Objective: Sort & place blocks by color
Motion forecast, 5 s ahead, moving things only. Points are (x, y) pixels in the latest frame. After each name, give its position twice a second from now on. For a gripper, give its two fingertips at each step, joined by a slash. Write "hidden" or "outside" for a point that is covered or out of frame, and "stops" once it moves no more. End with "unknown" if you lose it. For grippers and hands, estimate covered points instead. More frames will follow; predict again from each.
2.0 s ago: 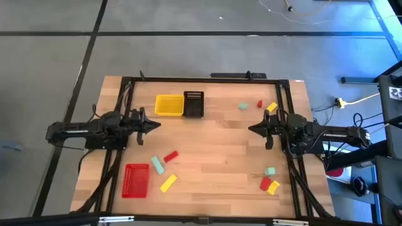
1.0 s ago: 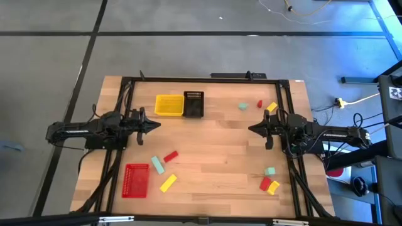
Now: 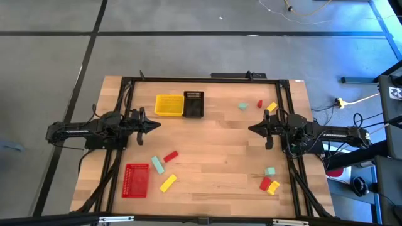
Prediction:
robot's left gripper: (161, 125)/(161, 125) (161, 125)/(161, 125) (161, 125)/(161, 125) (156, 107)/(156, 108) (171, 110)/(172, 117) (173, 111)/(173, 119) (173, 114)/(173, 121) (173, 114)/(173, 122) (173, 114)/(173, 122) (169, 135)/(171, 143) (167, 151)/(172, 159)
robot's right gripper: (248, 129)/(248, 128) (248, 129)/(248, 128) (248, 129)/(248, 128) (248, 129)/(248, 128) (248, 129)/(248, 128) (255, 116)/(254, 116) (270, 104)/(270, 103) (248, 109)/(248, 107) (248, 115)/(249, 105) stops

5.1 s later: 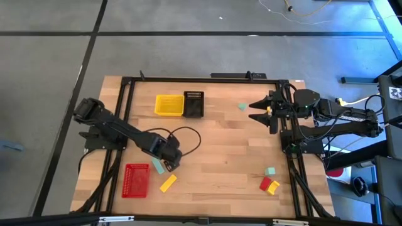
red rectangular block: hidden hidden hidden (180, 134) (191, 118) (189, 105) (183, 93) (175, 99) (171, 106) (171, 108) (171, 110)
robot's left gripper: (168, 151)/(173, 159) (169, 152)/(174, 159) (168, 153)/(173, 160) (176, 139)/(177, 143) (193, 113)/(193, 116) (197, 113)/(197, 117) (188, 89)/(189, 92) (169, 106)/(170, 108) (169, 106)/(171, 111) (172, 99)/(177, 106) (178, 104)/(178, 114)
robot's right gripper: (248, 116)/(249, 107) (248, 115)/(249, 105) (248, 115)/(249, 105) (248, 114)/(249, 106) (238, 121)/(238, 111) (232, 123)/(231, 113) (231, 121)/(232, 110) stops

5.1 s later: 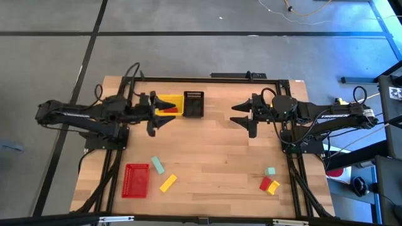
narrow teal block: (243, 106) (243, 106) hidden hidden hidden hidden hidden (220, 112) (217, 114) hidden hidden
robot's left gripper: (176, 106)/(176, 116) (175, 106)/(175, 116) (175, 105)/(175, 115) (175, 104)/(175, 114) (175, 104)/(175, 114) (175, 104)/(175, 113) (175, 103)/(175, 113) (177, 106)/(178, 115) (176, 106)/(176, 116) (173, 101)/(172, 111) (172, 99)/(172, 108)
robot's right gripper: (230, 119)/(232, 109) (230, 114)/(233, 110) (243, 103)/(253, 105) (242, 103)/(251, 106) (239, 105)/(247, 109) (242, 106)/(246, 108) (250, 100)/(250, 100) (229, 103)/(229, 103) (221, 110)/(221, 110) (198, 101)/(198, 101) (197, 104)/(197, 104)

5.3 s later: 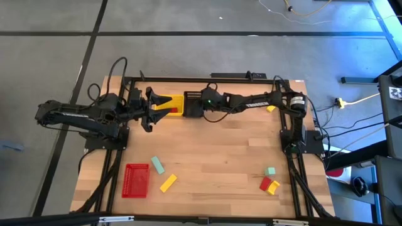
small red block: hidden hidden hidden hidden hidden hidden hidden hidden (219, 124) (207, 134) (203, 141)
robot's left gripper: (172, 99)/(172, 108) (173, 101)/(173, 111) (176, 104)/(177, 114) (176, 104)/(177, 114) (176, 103)/(177, 113) (176, 103)/(177, 112) (176, 102)/(177, 112) (176, 103)/(177, 112) (177, 105)/(178, 114) (194, 123)/(193, 135) (206, 137)/(203, 150)
robot's right gripper: (195, 103)/(197, 103) (215, 107)/(221, 101) (232, 118)/(234, 110) (252, 98)/(261, 96) (260, 100)/(268, 101) (258, 102)/(265, 105) (258, 105)/(263, 106) (238, 104)/(240, 104) (218, 128)/(219, 126) (204, 140)/(204, 139) (202, 143)/(202, 142)

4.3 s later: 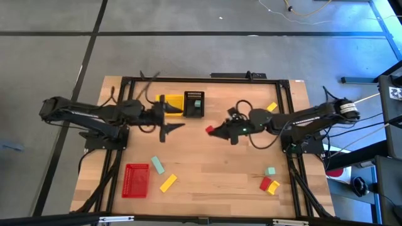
small red block: (210, 130) (202, 140) (203, 144) (201, 142) (196, 139) (180, 130) (175, 129) hidden hidden hidden hidden
robot's left gripper: (185, 113)/(185, 124) (202, 133)/(200, 146) (210, 139)/(206, 152) (209, 143)/(207, 150) (199, 134)/(197, 140) (183, 128)/(183, 133) (178, 128)/(178, 132) (178, 130)/(178, 135) (169, 101)/(172, 105) (168, 102)/(172, 104) (166, 102)/(172, 105)
robot's right gripper: (209, 134)/(209, 133) (202, 142)/(202, 141) (203, 147)/(203, 146) (203, 147)/(203, 146) (211, 138)/(212, 135) (227, 131)/(229, 125) (224, 126)/(226, 117) stops

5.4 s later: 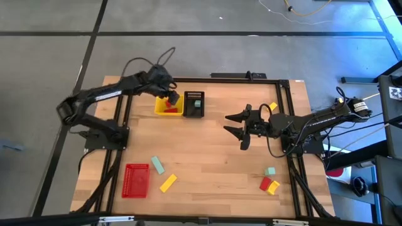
wide teal block: (270, 171) (270, 171) (270, 171) (270, 171) (270, 171) hidden hidden hidden (229, 136) (211, 125) (202, 116)
robot's left gripper: (174, 94)/(180, 98) (174, 104)/(174, 112) (171, 104)/(171, 113) (171, 104)/(171, 113) (171, 104)/(171, 112) (171, 104)/(171, 112) (171, 104)/(171, 112) (170, 103)/(171, 111) (171, 106)/(171, 114) stops
robot's right gripper: (224, 127)/(225, 118) (224, 125)/(226, 116) (224, 125)/(226, 116) (224, 135)/(225, 129) (263, 169)/(272, 168) (268, 170)/(278, 170) (265, 172)/(275, 171) (262, 165)/(267, 164) (225, 137)/(226, 134) (214, 130)/(214, 125) (204, 117)/(206, 114)

